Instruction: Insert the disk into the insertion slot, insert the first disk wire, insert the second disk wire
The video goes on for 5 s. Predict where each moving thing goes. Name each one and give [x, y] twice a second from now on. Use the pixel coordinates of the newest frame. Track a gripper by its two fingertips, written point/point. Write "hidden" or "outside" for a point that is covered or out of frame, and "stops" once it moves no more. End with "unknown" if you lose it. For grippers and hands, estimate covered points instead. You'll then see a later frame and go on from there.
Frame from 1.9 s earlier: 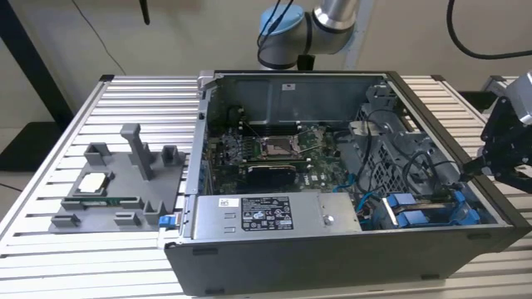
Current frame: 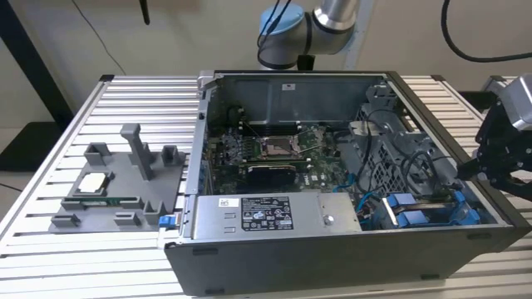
black disk wire: [429, 162] [422, 160] [414, 159] [407, 157] [404, 157] [404, 159] [405, 162] [405, 164] [406, 167] stops
gripper: [466, 172]/[468, 176] [460, 166]/[461, 170] [443, 162]/[444, 166] [433, 165]/[434, 169] [430, 171]/[431, 175] [430, 171]/[431, 175] [432, 174]/[433, 178] [430, 178]/[432, 182] [432, 182]/[433, 185] [432, 186]/[434, 189] [431, 186]/[433, 190]

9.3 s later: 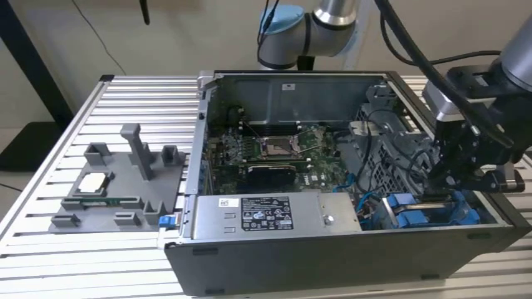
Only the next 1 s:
gripper: [436, 176]/[440, 184] [441, 170]/[445, 178] [443, 167]/[447, 175]

